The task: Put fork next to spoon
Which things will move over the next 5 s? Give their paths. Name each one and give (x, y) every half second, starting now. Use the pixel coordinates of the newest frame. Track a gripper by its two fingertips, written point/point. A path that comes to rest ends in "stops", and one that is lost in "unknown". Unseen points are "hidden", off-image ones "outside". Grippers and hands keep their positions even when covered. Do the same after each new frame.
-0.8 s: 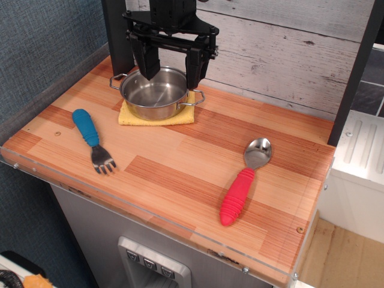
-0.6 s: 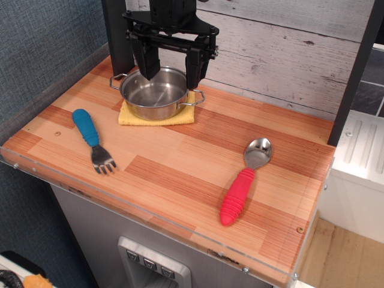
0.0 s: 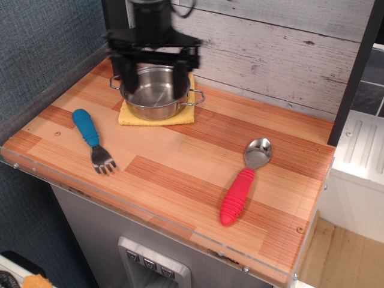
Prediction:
blue-handled fork: (92, 140) (92, 140) (92, 140) (92, 140) (92, 140) (94, 140) (96, 136) (98, 128) (130, 123) (163, 130) (186, 145)
black robot gripper: (131, 94)/(178, 99) (96, 99)/(144, 96) (64, 106)/(108, 97) (60, 121)/(100, 109) (67, 132)/(106, 118) (74, 135)/(103, 124) (80, 133)/(102, 124) (81, 124)/(103, 117) (117, 113)/(142, 111) (154, 116)/(180, 118) (181, 130)/(206, 133)

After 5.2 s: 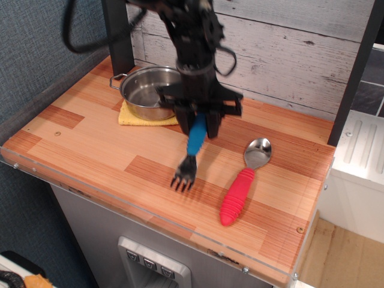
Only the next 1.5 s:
blue-handled fork: (193, 150) (196, 153) (199, 156) (203, 159)
black robot gripper: (187, 136)/(212, 139) (188, 138)/(217, 142) (189, 140)/(223, 146) (189, 142)/(229, 150)

